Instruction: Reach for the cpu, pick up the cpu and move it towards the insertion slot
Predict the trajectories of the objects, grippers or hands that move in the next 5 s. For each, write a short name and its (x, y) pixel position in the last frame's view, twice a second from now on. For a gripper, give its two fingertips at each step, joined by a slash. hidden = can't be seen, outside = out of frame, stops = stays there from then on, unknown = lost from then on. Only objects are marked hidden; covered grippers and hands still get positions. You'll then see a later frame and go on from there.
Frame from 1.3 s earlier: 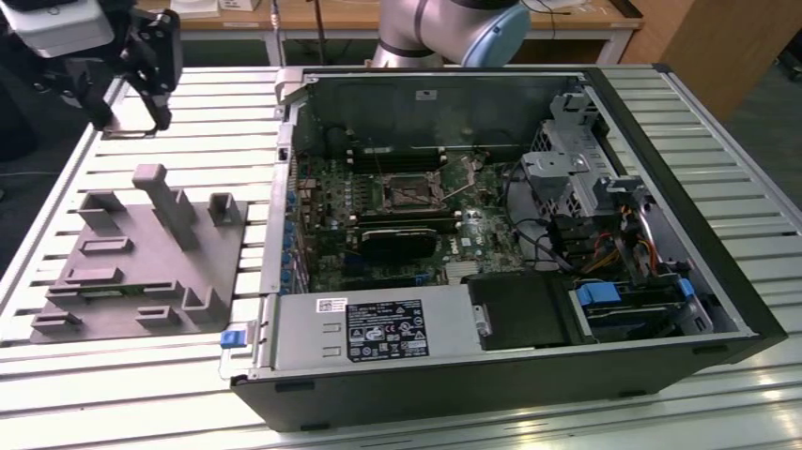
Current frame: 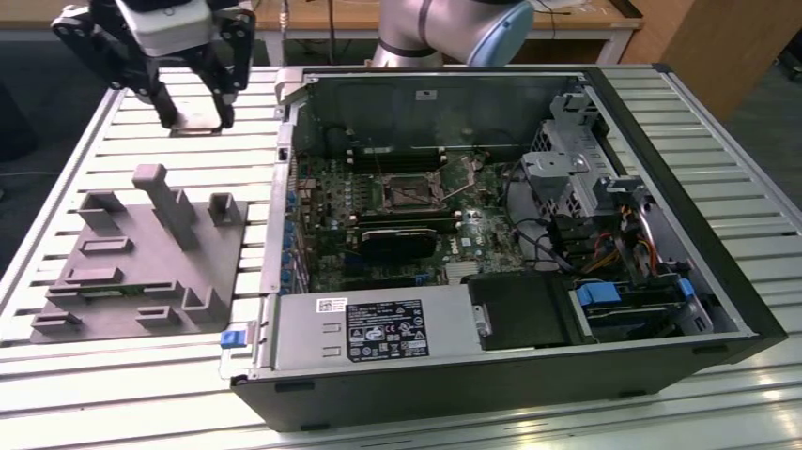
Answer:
square silver CPU: (195, 116) (221, 116) (246, 115) (272, 115) (297, 114) (321, 113) (345, 113) (369, 113) (391, 112) (411, 111) (422, 108)
gripper: (235, 123)/(187, 123) (260, 122)/(212, 122) (283, 121)/(236, 121) (306, 121)/(260, 121) (330, 120)/(284, 120) (352, 119)/(307, 119) (375, 119)/(330, 118) (397, 118)/(353, 118) (419, 117)/(375, 117) (438, 117)/(395, 117) (448, 114)/(406, 113)

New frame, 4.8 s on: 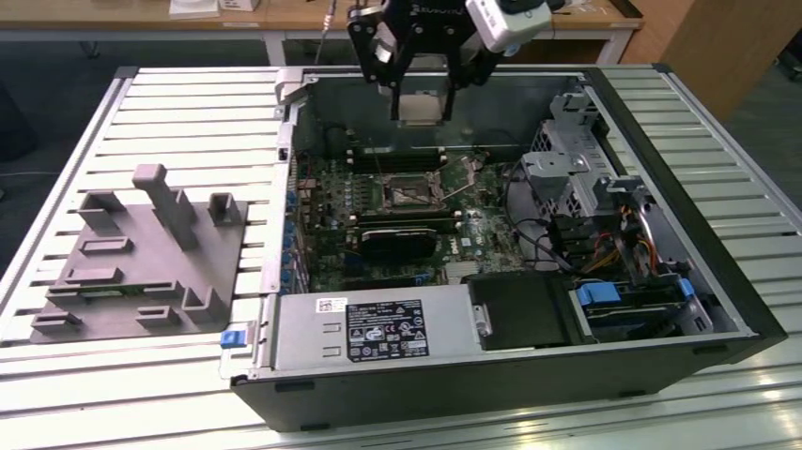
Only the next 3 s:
square silver CPU: (420, 110) (425, 105) (430, 99) (434, 93) (434, 90) stops
gripper: (445, 115)/(402, 115) (450, 111)/(408, 110) (453, 105)/(413, 105) (456, 99)/(418, 98) (458, 94)/(420, 94) stops

